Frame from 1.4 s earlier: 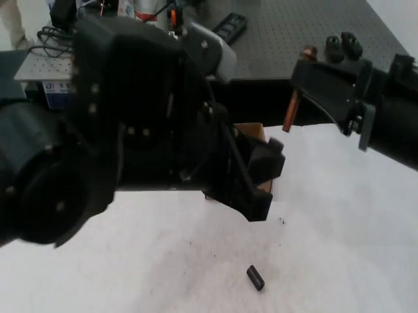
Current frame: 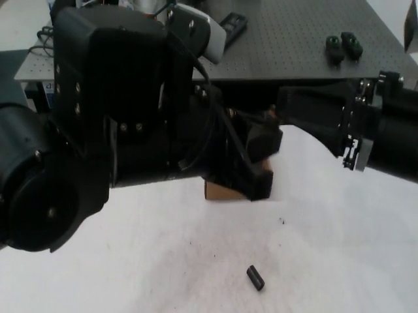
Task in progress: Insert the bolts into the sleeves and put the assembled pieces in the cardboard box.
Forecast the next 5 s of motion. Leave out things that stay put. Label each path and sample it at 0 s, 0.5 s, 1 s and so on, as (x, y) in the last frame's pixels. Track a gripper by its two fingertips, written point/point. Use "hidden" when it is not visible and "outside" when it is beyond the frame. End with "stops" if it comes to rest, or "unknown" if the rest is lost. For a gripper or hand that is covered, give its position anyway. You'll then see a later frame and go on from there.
copper-colored bolt: (265, 145) (247, 137) (239, 145) (237, 164) (233, 170) (233, 170) (233, 170) hidden (233, 170) (233, 170) hidden
black cylindrical sleeve: (268, 135) (249, 129) (238, 126) hidden (229, 168) (229, 168) (229, 168) hidden (229, 168) (229, 168) hidden
black cylindrical sleeve: (255, 278) (255, 278) (255, 278) (255, 278) (255, 278) (255, 278) hidden (368, 253) (376, 260) (372, 256) (317, 247)
left gripper: (272, 133)/(278, 141) (248, 127)/(256, 132) (235, 137)/(246, 141) (226, 122)/(238, 124) (204, 103)/(211, 105) (187, 146)/(180, 153) (221, 254)/(208, 256) (268, 312)/(251, 312) (266, 312)/(250, 312) (267, 295)/(259, 295) (276, 204)/(278, 207)
right gripper: (280, 104)/(283, 110) (332, 190)/(337, 191) (359, 249)/(364, 245) (314, 263)/(324, 258) (268, 276)/(281, 271) (257, 287)/(270, 281) (293, 273)/(306, 264) (363, 261)/(377, 239) (370, 267)/(388, 246) (365, 263)/(384, 245) (310, 255)/(321, 242)

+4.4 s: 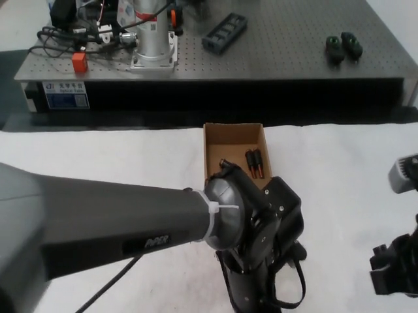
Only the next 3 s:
black cylindrical sleeve: (383, 258) (328, 249) (284, 242) hidden hidden (269, 131) (244, 141)
copper-colored bolt: hidden hidden (280, 168) (283, 171) (284, 165) (269, 138) (245, 148)
left gripper: (265, 312)/(255, 312) (275, 222)/(274, 225) (283, 150)/(291, 154) (285, 148)/(297, 152) (270, 154)/(285, 157) (186, 197)/(199, 203) (120, 263)/(129, 269)
right gripper: (376, 265)/(397, 246) (321, 256)/(334, 243) (277, 242)/(283, 234) (277, 206)/(282, 199) (275, 167)/(281, 162) (263, 134)/(272, 128) (240, 143)/(247, 136)

